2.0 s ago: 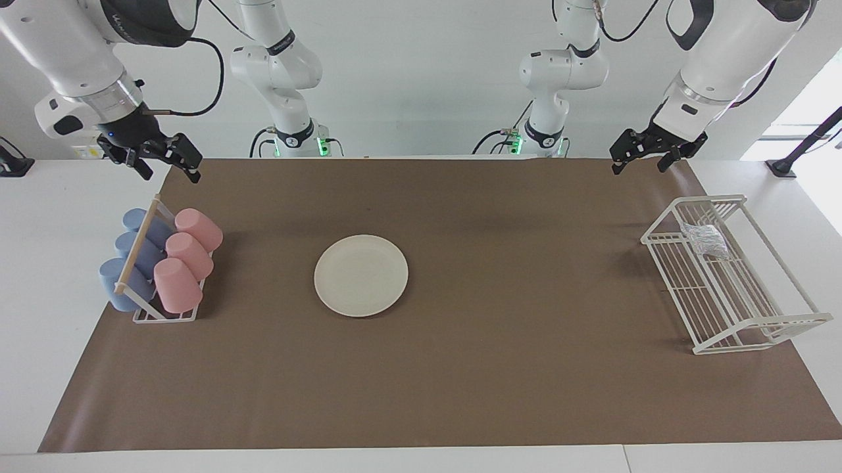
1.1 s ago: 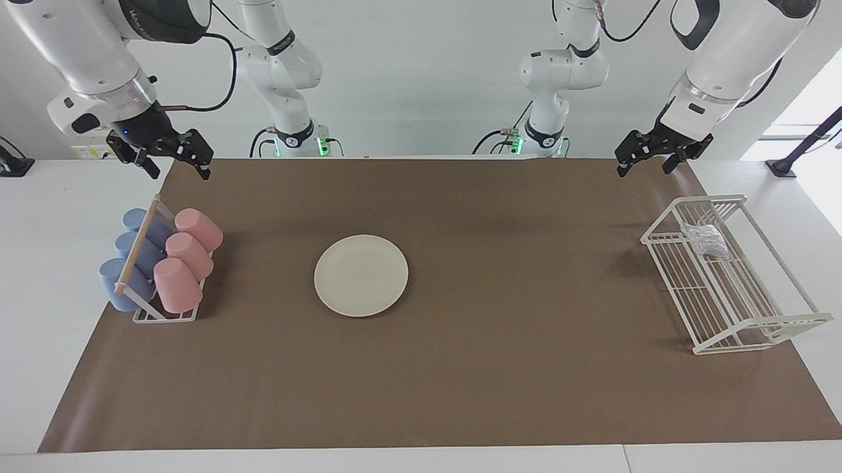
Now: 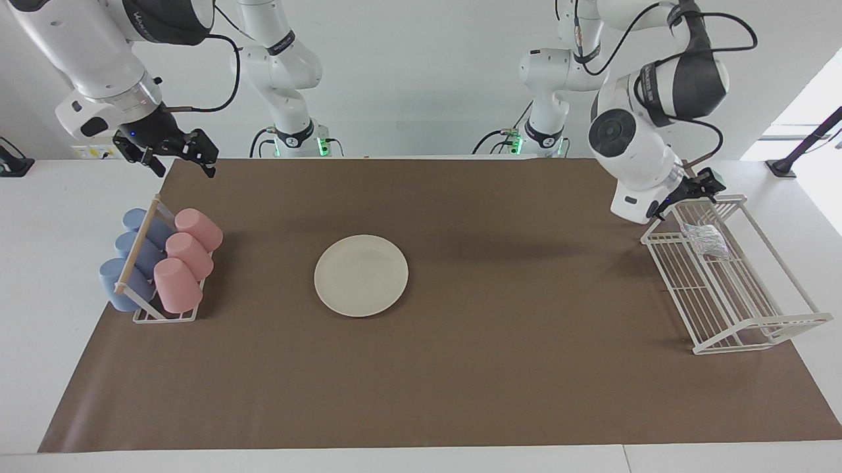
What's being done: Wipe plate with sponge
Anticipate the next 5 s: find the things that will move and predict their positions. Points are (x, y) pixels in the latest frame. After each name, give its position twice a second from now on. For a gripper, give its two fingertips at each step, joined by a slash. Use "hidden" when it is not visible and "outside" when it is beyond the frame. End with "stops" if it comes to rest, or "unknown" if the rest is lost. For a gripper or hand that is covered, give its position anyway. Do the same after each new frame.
silver mesh sponge: (707, 240) (707, 240) (707, 240) (707, 240) (694, 238) (653, 233) (619, 225) (546, 184) (517, 166) (496, 161) (475, 152)
robot's left gripper: (666, 214)/(713, 196) (667, 253)/(710, 238) (682, 253)/(725, 239) (695, 251)/(715, 245) (704, 248)/(708, 247) (681, 242)/(684, 241) (621, 225)/(623, 224) (551, 187)/(553, 188) (518, 168)/(518, 170) (511, 167)/(511, 169) (482, 156)/(481, 158)
robot's right gripper: (164, 174)/(210, 175) (164, 174)/(210, 174) (182, 162)/(211, 185) (236, 160)/(248, 192) (309, 155)/(309, 187) (349, 139)/(345, 171) (374, 144)/(372, 176) (400, 166)/(401, 201) (428, 148)/(434, 181) (448, 137)/(455, 169) (458, 132)/(466, 162)

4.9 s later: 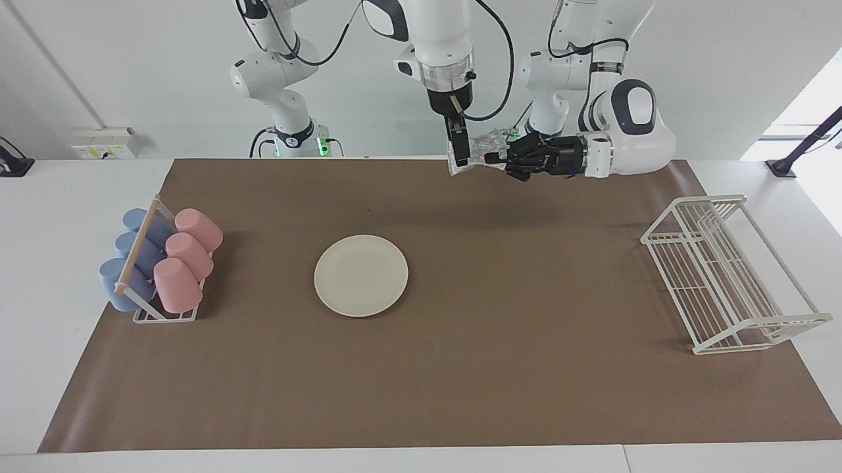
silver mesh sponge: (476, 152) (470, 151) (471, 151) (471, 151) (461, 157) (415, 194) (364, 242) (339, 259) (339, 263) (354, 268) (387, 262)
robot's left gripper: (482, 156)/(482, 158) (483, 156)/(483, 158) (483, 156)/(482, 158) (482, 154)/(481, 156) (487, 142)/(484, 159) (493, 136)/(488, 164) (491, 148)/(493, 172) (493, 185)/(509, 200) (502, 199)/(521, 209) (509, 206)/(529, 214) (508, 213)/(532, 219)
robot's right gripper: (457, 132)/(466, 163) (458, 137)/(466, 167) (460, 150)/(462, 160) (460, 155)/(461, 158) (459, 156)/(459, 159) (399, 200)/(399, 203) (356, 248)/(356, 251) (328, 263)/(327, 266) (334, 268)/(334, 270) (353, 273)/(352, 276) (382, 266)/(382, 268)

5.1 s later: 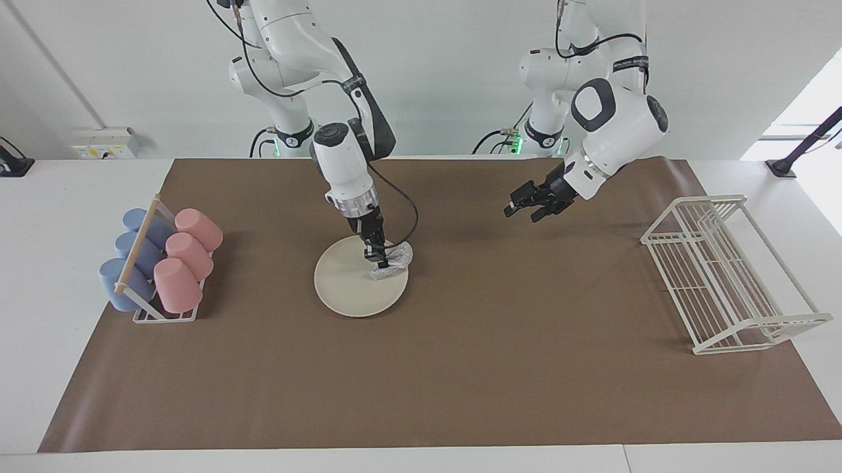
silver mesh sponge: (391, 261) (378, 268) (339, 281) (336, 281) (375, 272) (394, 265) (388, 254) (430, 220) (461, 207) stops
robot's left gripper: (508, 214)/(532, 219) (508, 216)/(532, 220) (510, 218)/(534, 222) (511, 220)/(534, 223) (513, 223)/(536, 225) (514, 224)/(536, 225) (515, 225)/(537, 225) (512, 222)/(530, 222) (505, 177)/(520, 191) (495, 172)/(508, 196) (473, 186)/(488, 208)
robot's right gripper: (384, 265)/(384, 267) (372, 271)/(372, 274) (335, 286)/(334, 289) (328, 287)/(327, 290) (370, 276)/(369, 278) (391, 268)/(391, 270) (379, 255)/(379, 258) (424, 224)/(424, 227) (457, 211)/(457, 214) stops

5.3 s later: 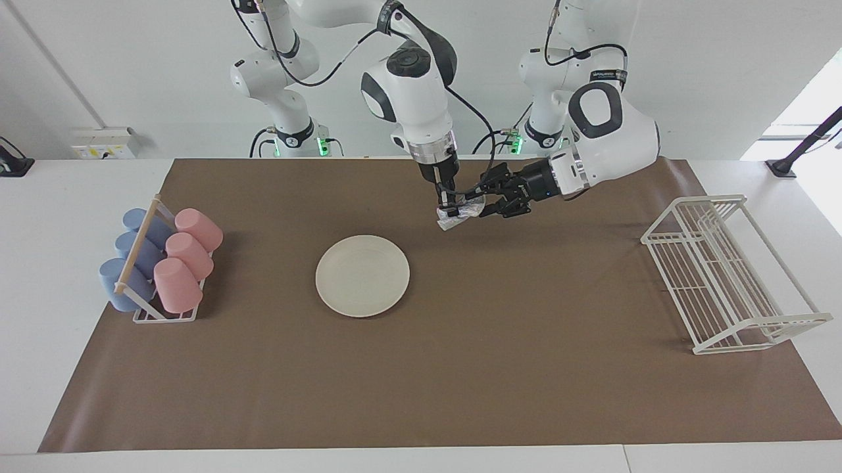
silver mesh sponge: (462, 209) (459, 208) (460, 206) (467, 205) (494, 208) (527, 209) (552, 210) (580, 202) (632, 184) (684, 204) (709, 229)
robot's left gripper: (469, 195)/(481, 213) (470, 204)/(472, 207) (471, 203)/(472, 205) (473, 202)/(474, 204) (504, 206)/(505, 207) (534, 207)/(536, 207) (555, 205)/(558, 205) (585, 189)/(588, 188) (632, 177)/(635, 176) (667, 206)/(669, 205) (701, 242)/(703, 240)
robot's right gripper: (453, 213)/(453, 216) (452, 212)/(452, 215) (448, 207)/(449, 223) (352, 201)/(357, 233) (284, 208)/(310, 229) (206, 212)/(234, 229) (189, 205)/(215, 224) (191, 198)/(211, 221) (201, 184)/(221, 208) (176, 188)/(215, 192) (179, 186)/(222, 185)

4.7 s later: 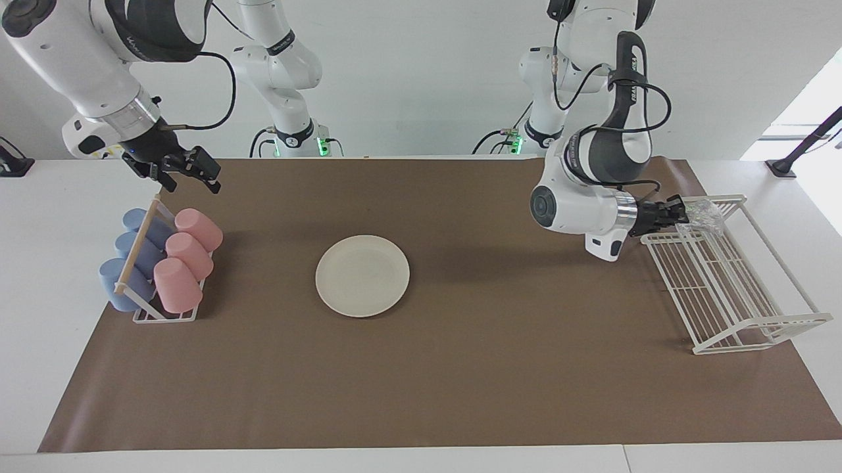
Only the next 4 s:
silver mesh sponge: (701, 215) (712, 236) (718, 250) stops
robot's left gripper: (685, 221)/(687, 219) (702, 248)/(705, 247) (702, 251)/(705, 249) (693, 257)/(713, 243) (677, 261)/(713, 236) (648, 247)/(686, 223) (633, 210)/(672, 196) (625, 182)/(666, 177) (623, 179)/(666, 175)
robot's right gripper: (175, 189)/(216, 191) (181, 185)/(225, 183) (184, 177)/(229, 176) (186, 153)/(236, 154) (189, 163)/(236, 164) (183, 179)/(229, 181) (181, 177)/(226, 180) (185, 180)/(230, 182) (176, 177)/(220, 179)

